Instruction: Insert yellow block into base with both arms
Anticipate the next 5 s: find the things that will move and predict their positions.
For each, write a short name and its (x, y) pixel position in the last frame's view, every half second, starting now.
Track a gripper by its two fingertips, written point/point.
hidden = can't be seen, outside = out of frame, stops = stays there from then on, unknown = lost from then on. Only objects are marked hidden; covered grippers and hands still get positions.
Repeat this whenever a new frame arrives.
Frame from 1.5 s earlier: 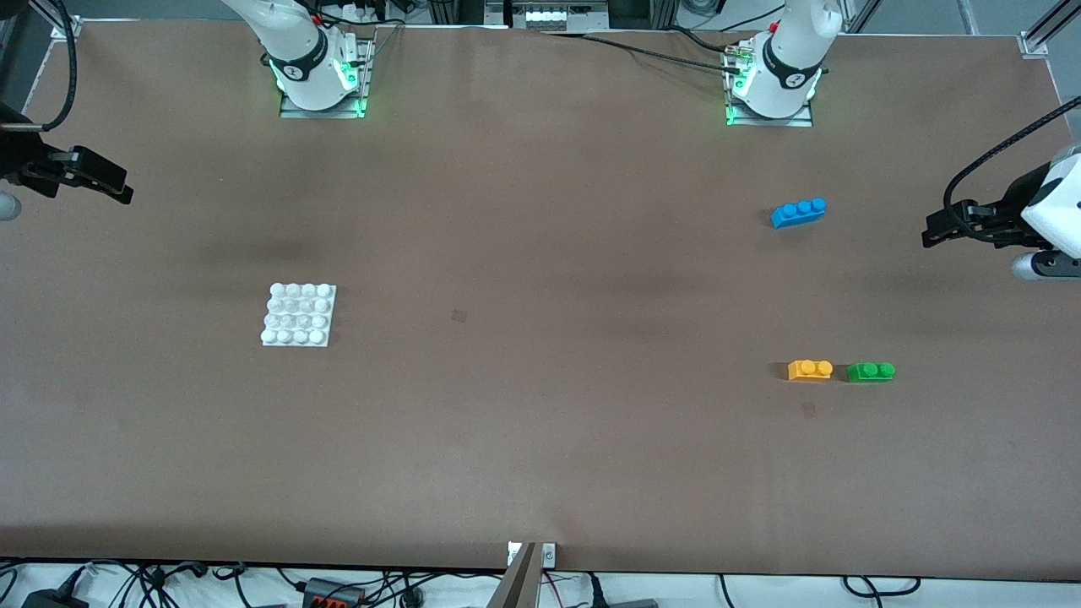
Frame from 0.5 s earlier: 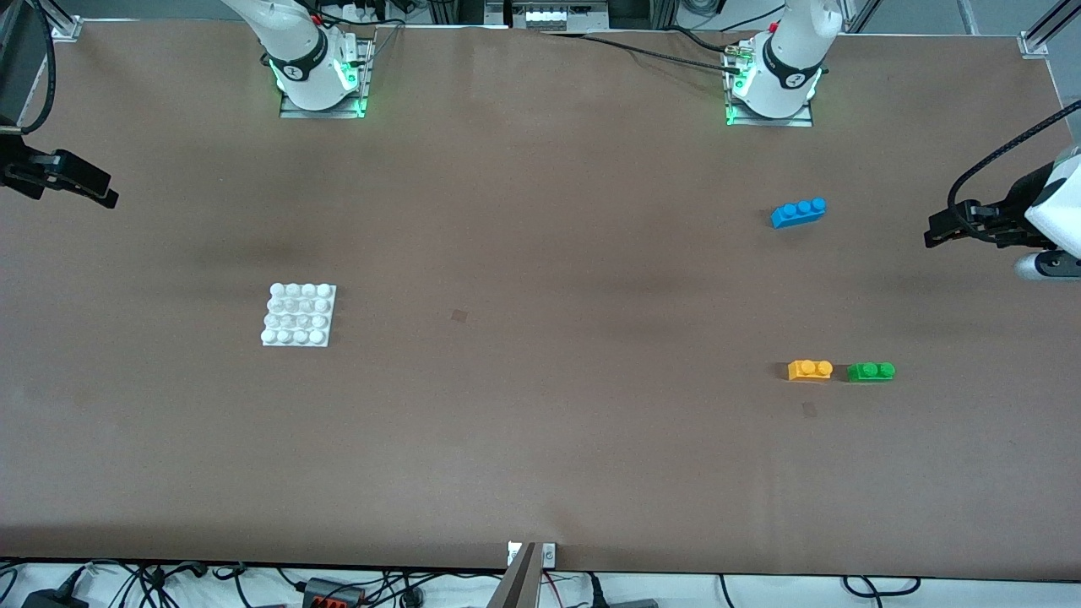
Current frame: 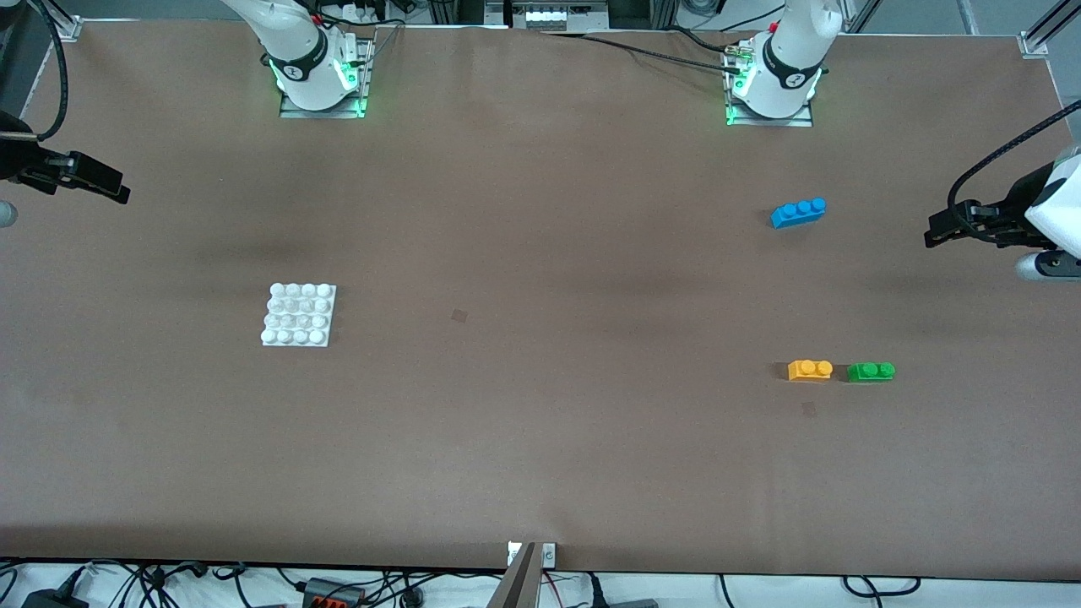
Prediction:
robot's right gripper: (59, 189)/(125, 197) (140, 226)/(195, 232) (211, 281)/(257, 285) (268, 305)/(309, 305) (250, 314)/(291, 309) (253, 319)/(293, 314) (259, 319)/(299, 314) (266, 320)/(305, 315) (268, 323)/(302, 317) (271, 324)/(299, 318) (282, 324)/(309, 317)

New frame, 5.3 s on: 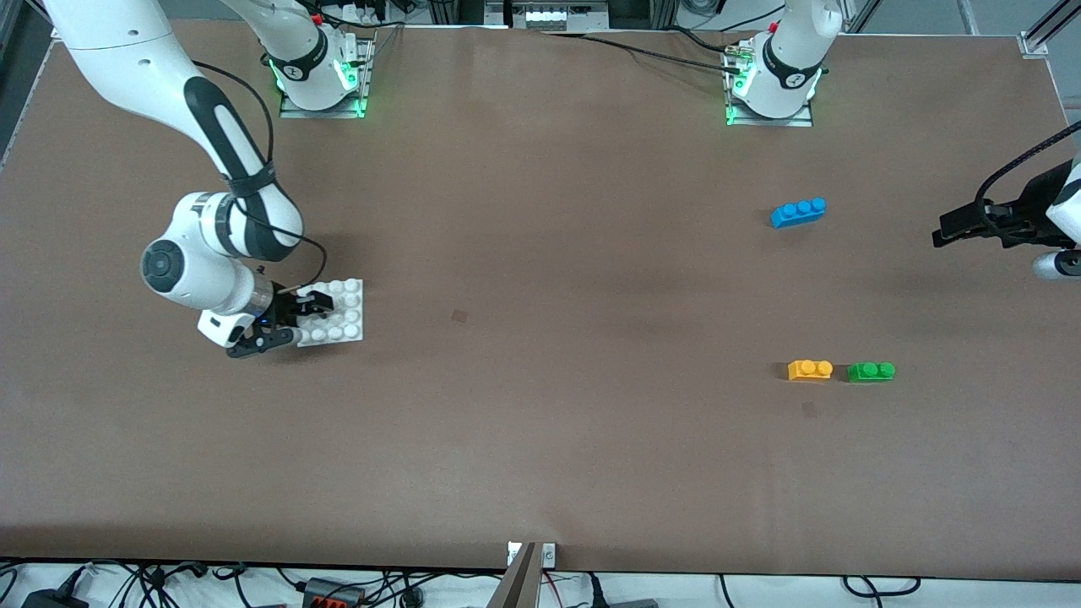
white studded base: (329, 312) (395, 306) (469, 303) (513, 300) (529, 299) (529, 299) (538, 298) (556, 295) (571, 290) (581, 287) (581, 287)
robot's left gripper: (936, 241)/(999, 242) (935, 243)/(997, 244) (884, 294)/(940, 297) (807, 342)/(856, 348) (795, 355)/(841, 362) (792, 359)/(838, 369) (789, 359)/(834, 369) stops
robot's right gripper: (298, 323)/(325, 315) (362, 313)/(390, 307) (438, 305)/(467, 304) (491, 301)/(517, 299) (491, 301)/(517, 299) (491, 301)/(517, 299) (496, 302)/(522, 300) (534, 296)/(560, 293) (547, 293)/(576, 288) (490, 282)/(538, 278) (343, 272)/(398, 277)

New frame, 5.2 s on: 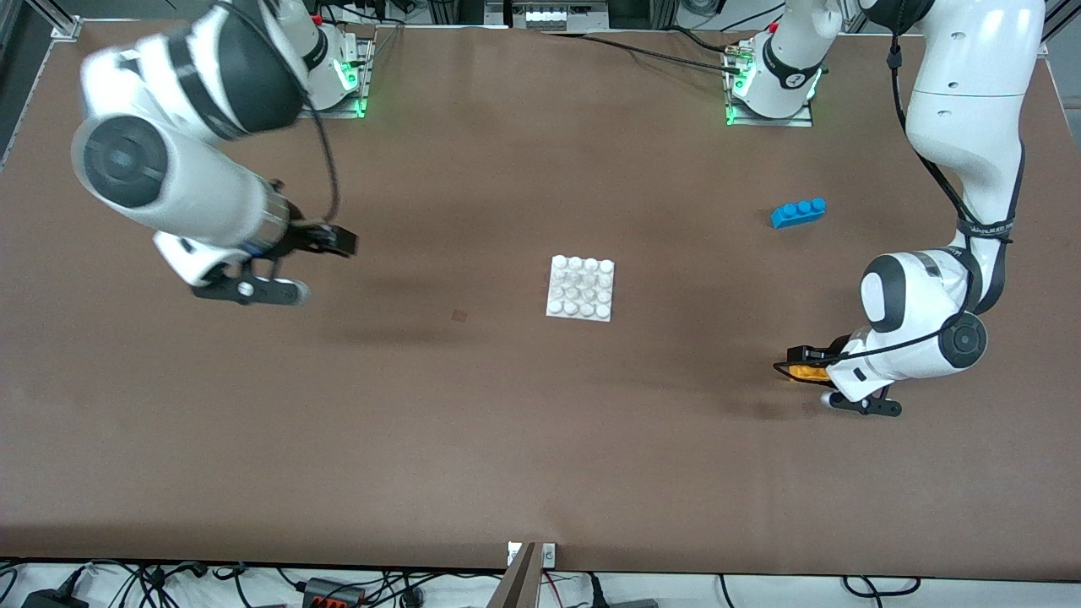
yellow block: (811, 370) (809, 371) (809, 372) (784, 356) (737, 335) (643, 303) (596, 280) hidden hidden hidden hidden
robot's left gripper: (790, 361)/(826, 367) (788, 367)/(826, 373) (792, 370)/(822, 375) (789, 361)/(819, 366) (724, 338)/(754, 340) (613, 301)/(644, 300) (581, 283)/(611, 284) (570, 267)/(600, 270) stops
robot's right gripper: (288, 246)/(347, 251) (148, 194)/(212, 195) (95, 178)/(163, 184) (72, 180)/(137, 186) (86, 182)/(151, 185) stops

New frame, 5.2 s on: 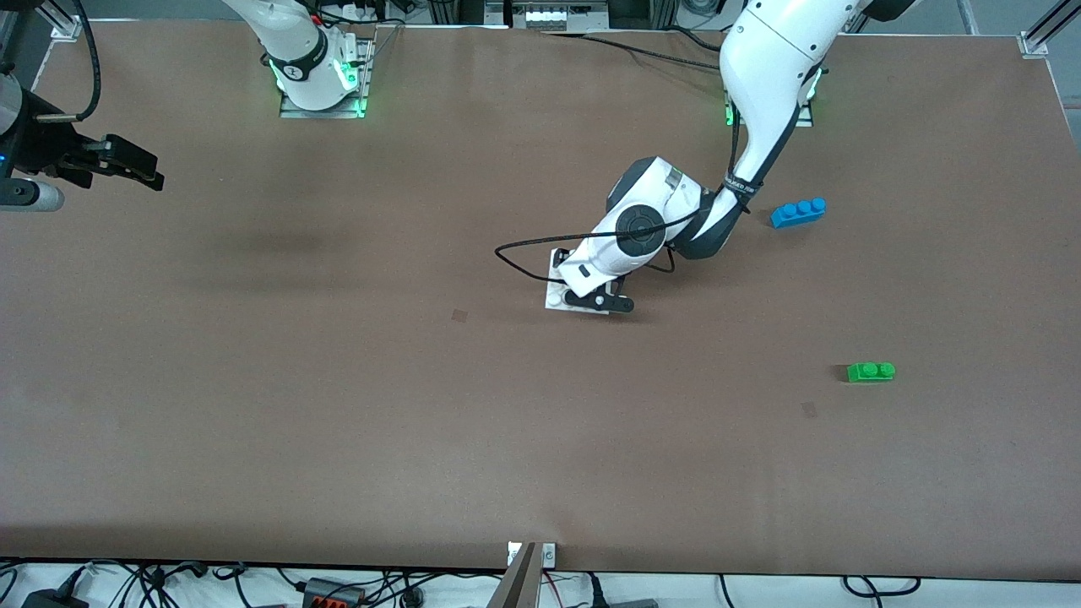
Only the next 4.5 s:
robot's left gripper: (565, 267)/(597, 272) (581, 273)/(626, 277) (674, 301)/(723, 304) (816, 289)/(871, 291) (937, 247)/(1000, 247) (917, 247)/(979, 249) (919, 256)/(985, 258) (913, 212)/(980, 213) stops

